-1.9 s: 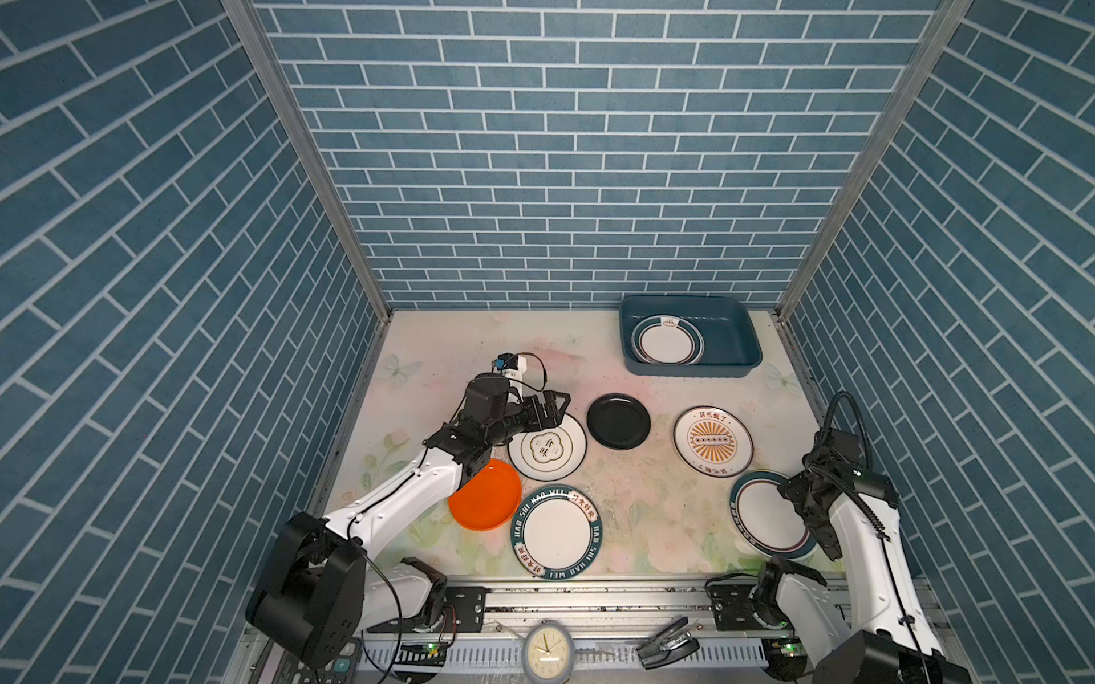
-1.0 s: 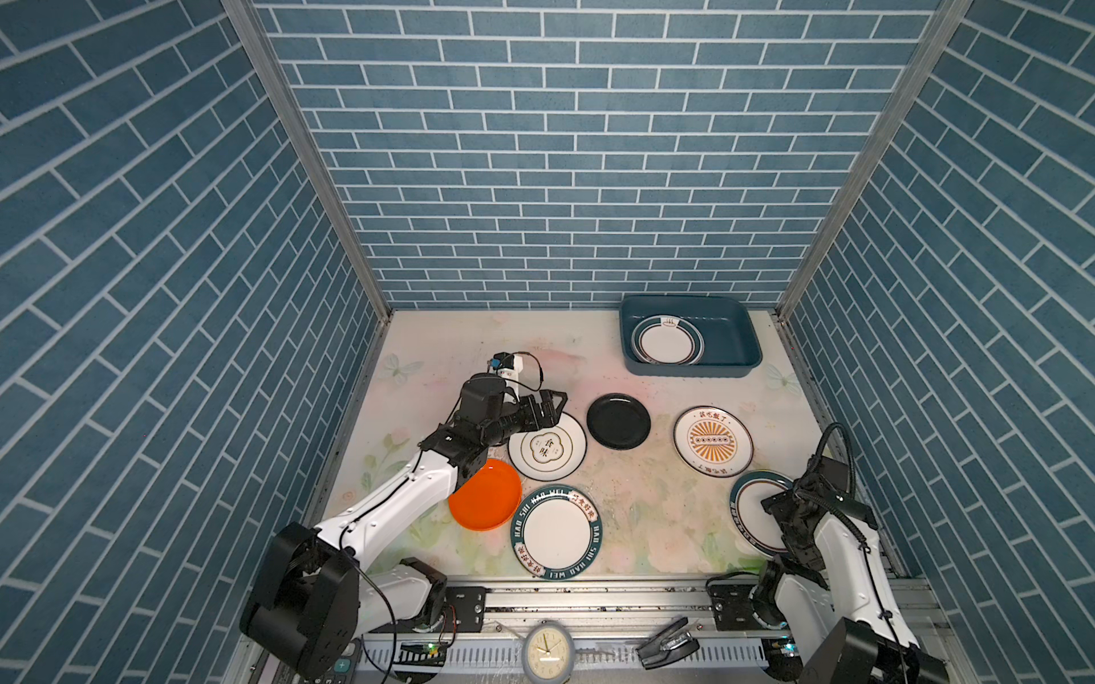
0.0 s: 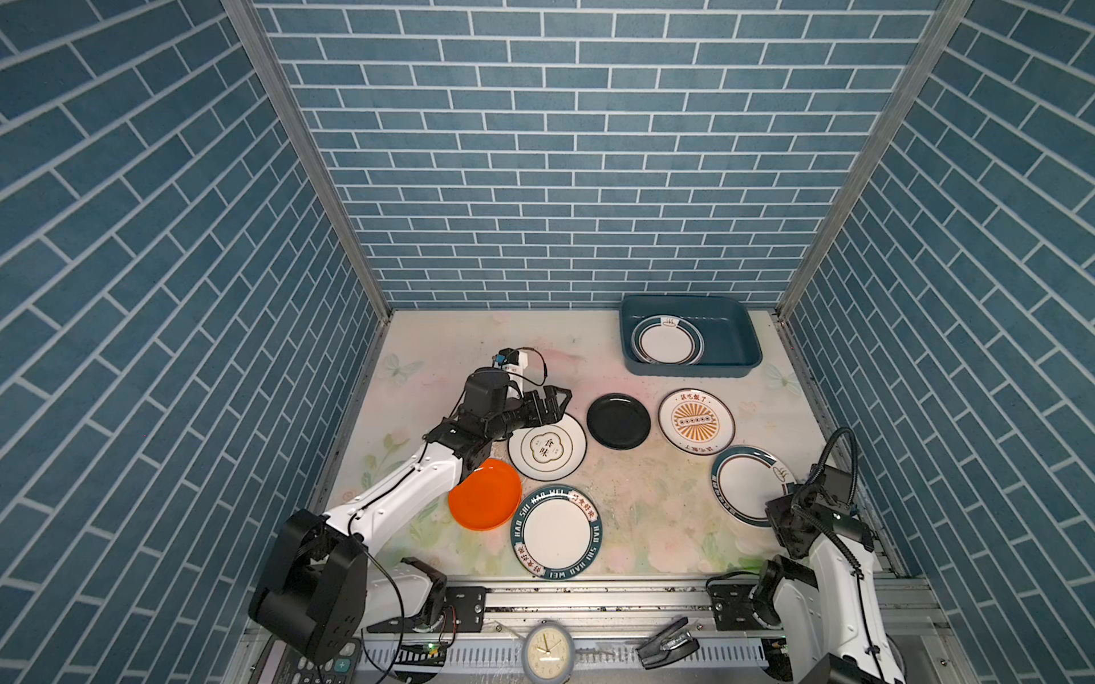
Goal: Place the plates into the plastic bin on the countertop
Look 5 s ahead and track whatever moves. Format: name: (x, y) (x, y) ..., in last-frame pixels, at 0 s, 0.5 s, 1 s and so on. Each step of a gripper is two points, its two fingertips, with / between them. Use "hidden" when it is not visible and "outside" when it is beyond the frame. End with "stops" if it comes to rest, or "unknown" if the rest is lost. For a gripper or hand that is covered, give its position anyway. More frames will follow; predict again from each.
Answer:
white plate with green and red rim: (753, 486) (750, 480) (748, 475) (748, 472) (747, 468) (745, 464) (749, 450) (751, 430) (747, 398) (724, 359) (689, 332)
robot's right gripper: (775, 516)/(779, 524) (776, 512)/(777, 516) (773, 509)/(773, 511) (777, 503)/(777, 504) (777, 494)/(778, 495) (776, 484)/(776, 485) (783, 467)/(783, 468) (787, 449)/(787, 450) (784, 417)/(785, 417) (762, 371)/(762, 372) (722, 335)/(722, 336)

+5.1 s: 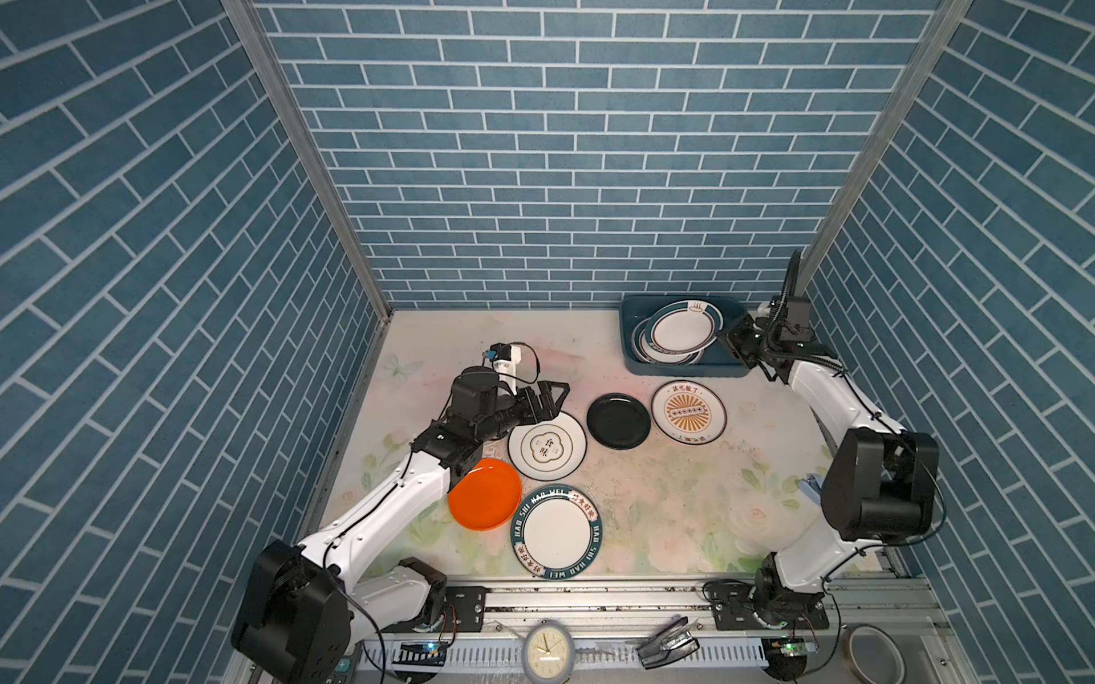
white plate with green and red rim: (684, 328) (672, 333) (661, 340) stops
robot's left gripper: (535, 392)/(568, 387) (518, 397)/(554, 393) (512, 400)/(549, 397) (506, 404)/(545, 401) (495, 410)/(537, 407) (493, 412)/(536, 409) (481, 426)/(526, 420) (477, 482)/(520, 468) (495, 501)/(525, 488) (506, 513)/(531, 503) (506, 522)/(530, 514)
robot's right gripper: (719, 332)/(719, 333) (703, 326)/(703, 327) (690, 335)/(693, 339) (687, 331)/(701, 348) (695, 336)/(711, 354) (694, 358)/(713, 378) (689, 368)/(706, 389) (684, 368)/(700, 386) (680, 374)/(696, 392) stops

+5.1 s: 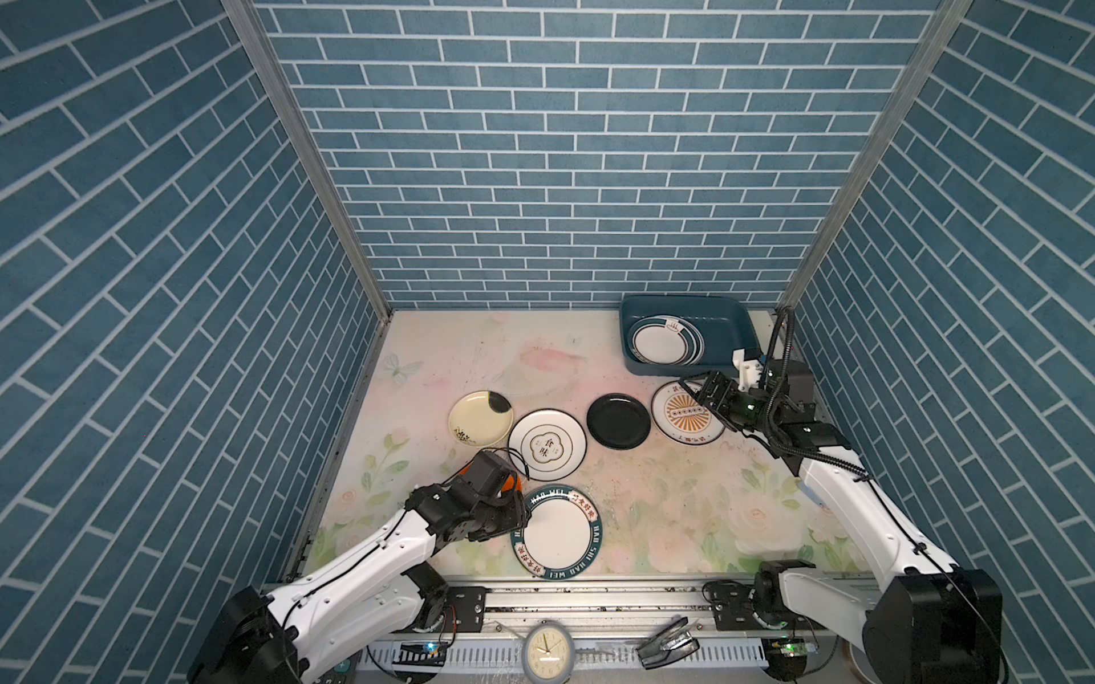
plate with green lettered rim: (556, 532) (556, 532) (558, 532) (568, 532) (576, 527) (581, 519) (590, 507) (599, 495) (619, 455) (640, 418) (646, 406)
robot's left gripper: (507, 523)/(531, 515) (509, 526)/(532, 519) (516, 527)/(537, 520) (527, 520)/(543, 515) (534, 516)/(544, 513) (539, 515)/(546, 513) (549, 507)/(553, 506) (564, 486)/(566, 485) (576, 454)/(578, 453) (603, 409)/(605, 408) (608, 398)/(610, 398)

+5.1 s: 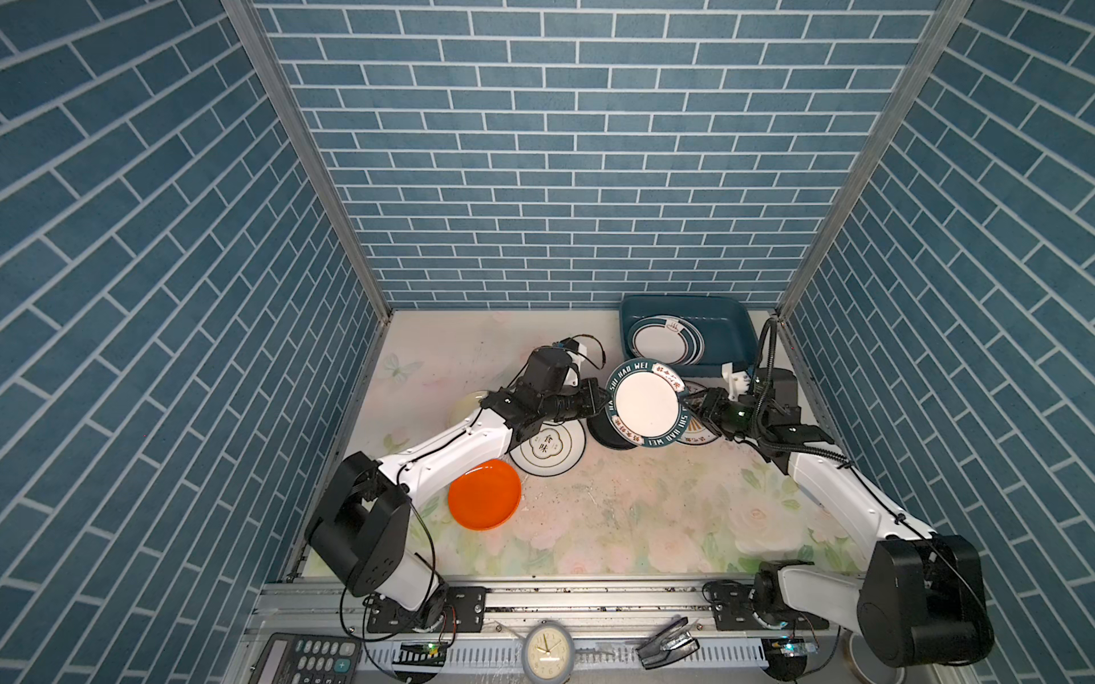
plate with green lettered rim: (647, 404) (643, 398) (649, 380) (655, 363) (664, 345) (667, 336) (672, 336) (674, 338) (669, 339) stops
robot's left gripper: (609, 396)/(610, 395) (606, 390)/(608, 389) (585, 391)/(615, 381) (553, 381)/(589, 377) (532, 389)/(571, 386) stops
robot's right gripper: (679, 399)/(687, 407) (677, 399)/(679, 402) (676, 401)/(676, 401) (691, 363)/(692, 363) (697, 340)/(698, 341) (699, 333)/(699, 333) (696, 334)/(697, 334) (705, 334)/(706, 334) (701, 335)/(707, 340) (695, 337)/(708, 348) (714, 338)/(730, 353)

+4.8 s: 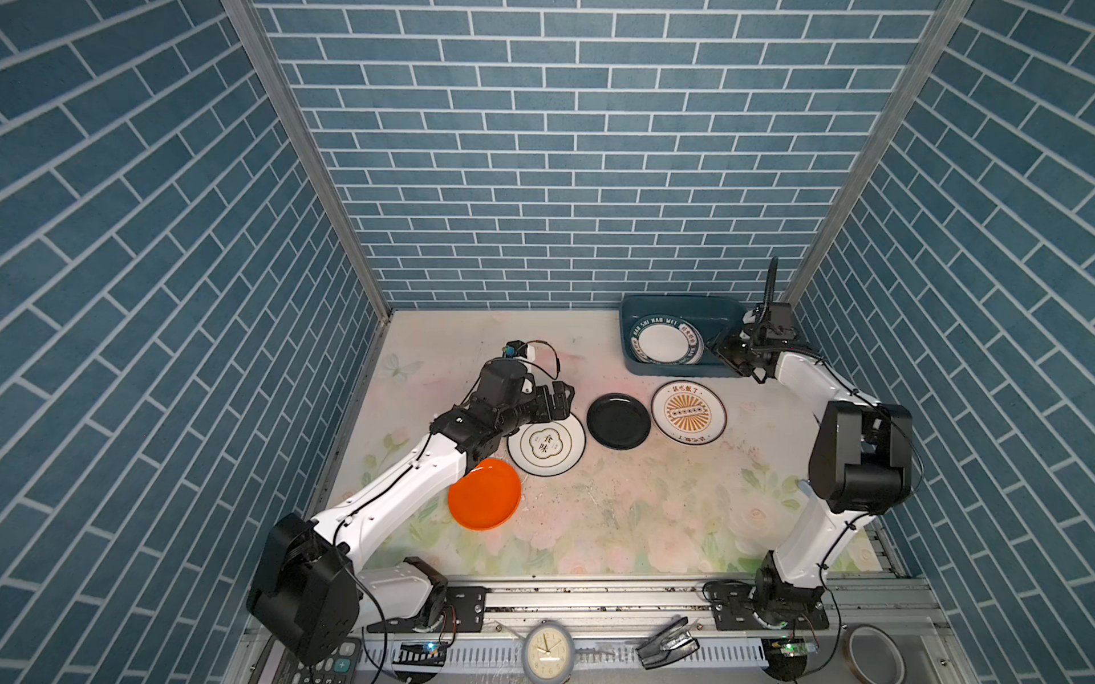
orange sunburst plate: (688, 412) (688, 412) (688, 412) (688, 412) (688, 412) (688, 412) (687, 410) (690, 412) (700, 417) (708, 405) (714, 368)
robot's right gripper: (706, 342)/(720, 354) (719, 360)/(740, 381) (712, 407)/(732, 430) (705, 424)/(721, 448) (701, 431)/(713, 453) (700, 425)/(708, 442) (706, 433)/(708, 439) (712, 433)/(713, 434) (723, 438)/(723, 439) (736, 431)/(736, 431) (743, 390)/(744, 391)

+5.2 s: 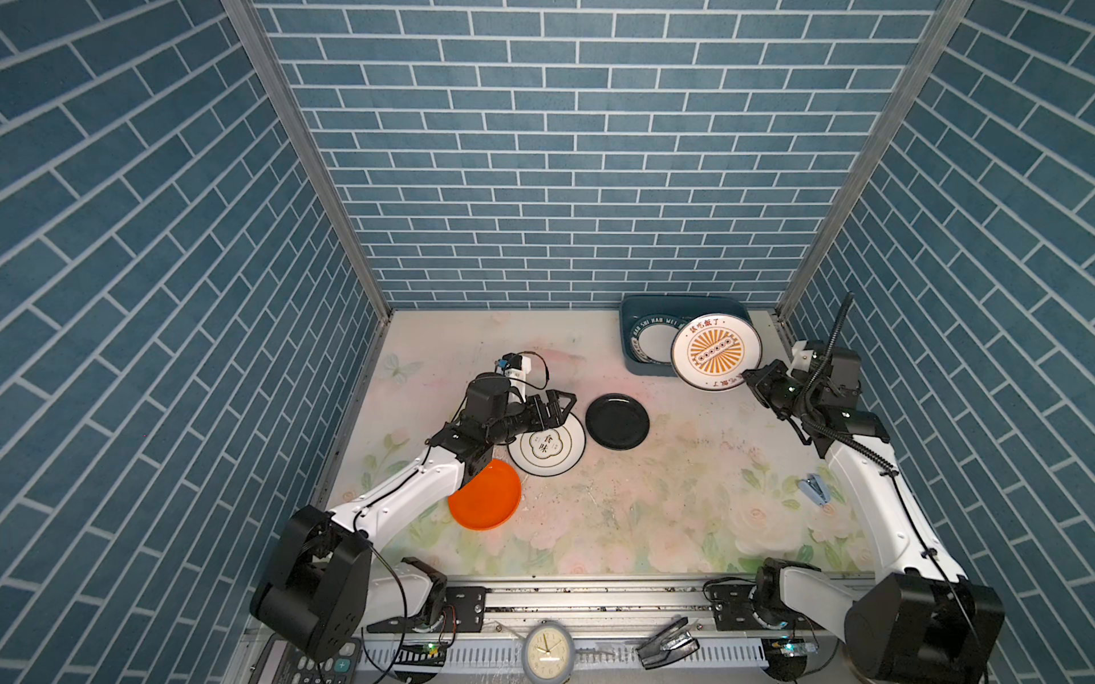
orange sunburst plate: (717, 351) (708, 331) (694, 324) (678, 320) (667, 322) (665, 327) (661, 336) stops
robot's left gripper: (543, 403)/(575, 398) (543, 414)/(574, 413) (545, 412)/(576, 412) (540, 408)/(572, 409) (537, 408)/(569, 410) (534, 410)/(567, 412) (533, 410)/(566, 411) (532, 410)/(566, 410) (530, 410)/(564, 411) (519, 416)/(555, 414) (511, 429)/(547, 421)
robot's right gripper: (745, 373)/(745, 373) (735, 347)/(736, 348) (709, 334)/(709, 335) (699, 328)/(699, 328) (691, 333)/(691, 333) (688, 337)/(689, 338) (682, 334)/(692, 344) (679, 332)/(695, 347) (690, 326)/(707, 341) (693, 354)/(710, 370) (688, 376)/(703, 391)

